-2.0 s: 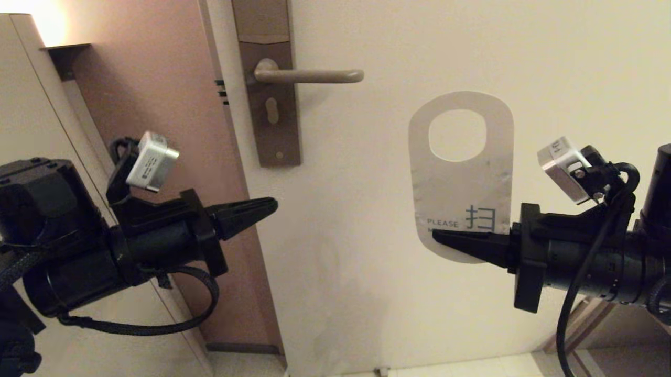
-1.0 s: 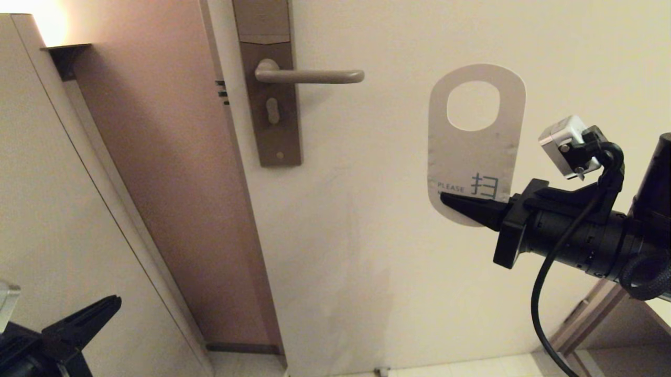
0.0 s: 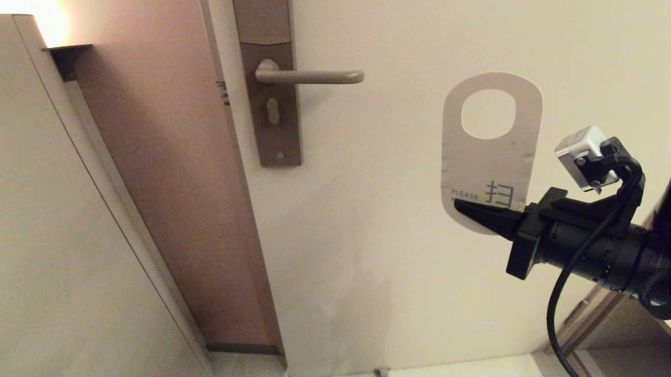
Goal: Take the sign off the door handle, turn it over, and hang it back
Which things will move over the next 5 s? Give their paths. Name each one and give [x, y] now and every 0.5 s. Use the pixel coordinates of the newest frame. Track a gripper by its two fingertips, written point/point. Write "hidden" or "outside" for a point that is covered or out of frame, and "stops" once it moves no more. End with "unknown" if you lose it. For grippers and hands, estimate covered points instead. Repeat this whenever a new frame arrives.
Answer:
two-sided door hanger sign: [491, 153] [495, 155] [491, 158] [499, 149] [508, 141] [499, 125] [470, 114] [448, 115] [433, 115] [415, 100] [399, 93]
robot's right gripper: [456, 201]/[457, 200] [460, 202]/[461, 201] [457, 205]/[458, 205] [465, 197]/[467, 197] [481, 196]/[482, 196] [468, 162]/[470, 161] [455, 155]/[456, 154] [431, 156]/[433, 156] [424, 160]/[425, 160] [402, 148]/[404, 147] [386, 137]/[388, 137]

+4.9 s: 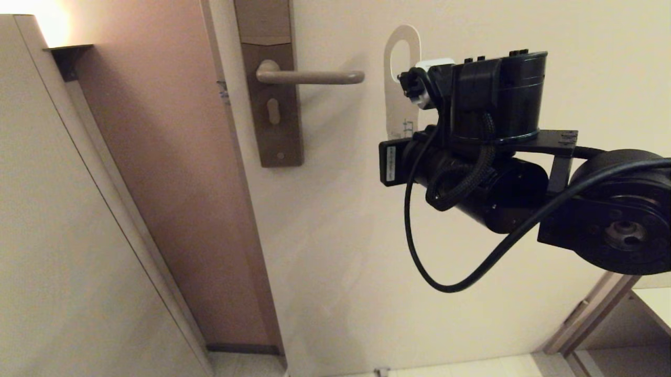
two-sided door hanger sign: [404, 93] [385, 93] [372, 99] [358, 102] [341, 101] [321, 107] [301, 116] [299, 119] [304, 119] stops
robot's right gripper: [391, 140]/[393, 140] [374, 138]/[375, 138] [362, 143]/[364, 143] [352, 146]/[354, 146] [340, 147]/[341, 147] [314, 152]/[316, 151] [301, 156]/[303, 156] [282, 164]/[314, 158] [268, 165]/[324, 154] [288, 167]/[357, 151] [322, 145]/[370, 137]

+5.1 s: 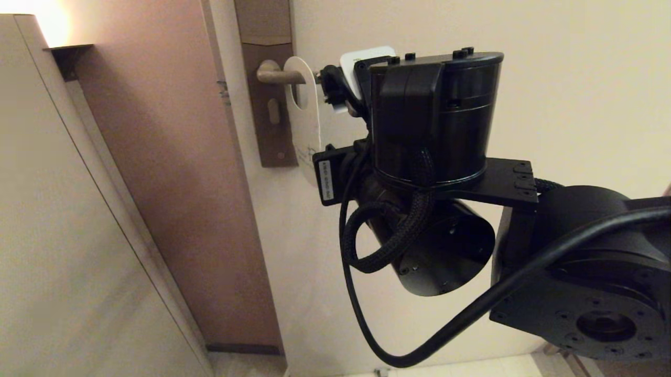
two-sided door hanger sign: [305, 118] [303, 119] [302, 118] [295, 119] [285, 119] [269, 119] stops
robot's right gripper: [328, 143]/[366, 136] [340, 140]/[341, 140] [322, 142]/[323, 142] [300, 144]/[301, 144] [267, 131]/[268, 131] [255, 138]/[256, 138] [256, 139]/[257, 138] [268, 149]/[269, 149] [333, 137]/[335, 137] [398, 124]/[399, 123] [450, 117]/[451, 117]

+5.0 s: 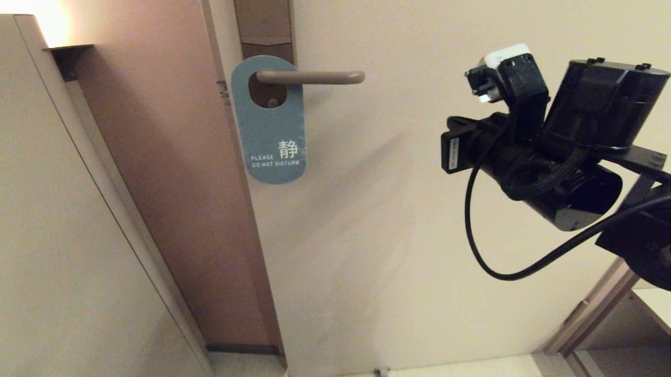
robot's right gripper: [450, 117]/[451, 117] [536, 120]/[537, 119] [593, 169]/[594, 169] [631, 268]/[632, 268] [652, 331]/[654, 331] outside outside stops

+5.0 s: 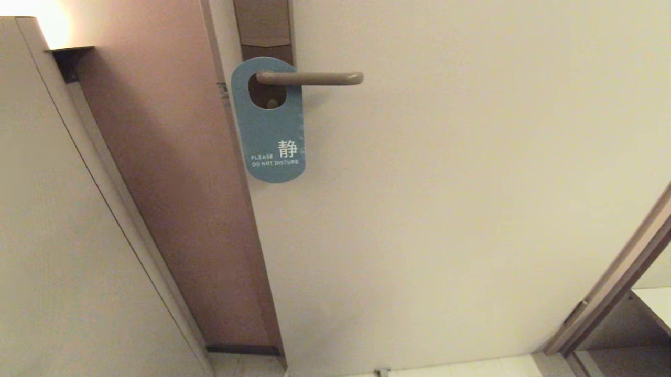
robot's left gripper: outside outside outside outside [31, 213]/[33, 213] [109, 179]/[110, 179] [145, 183]/[146, 183] [165, 164]/[165, 165] [192, 168]/[192, 168] [205, 176]/[205, 177] [207, 179]/[207, 179]

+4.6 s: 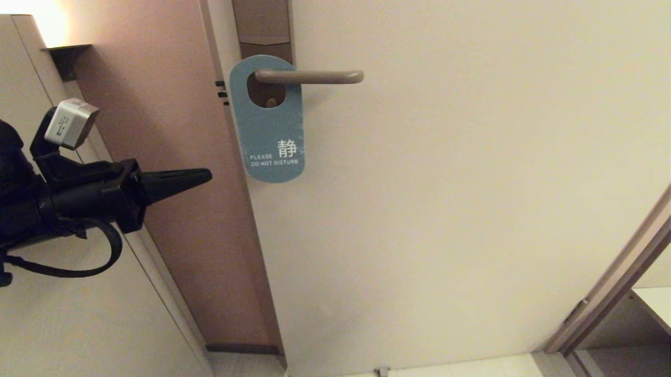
robot's left gripper: [206, 177]/[206, 177] [206, 178]/[207, 181] [196, 152]/[201, 166] [205, 133]/[204, 152] [219, 138]/[213, 157] [239, 141]/[232, 160] [249, 134]/[243, 153] [257, 134]/[252, 153] [267, 129]/[263, 148] [272, 126]/[269, 145] [277, 127]/[274, 146]

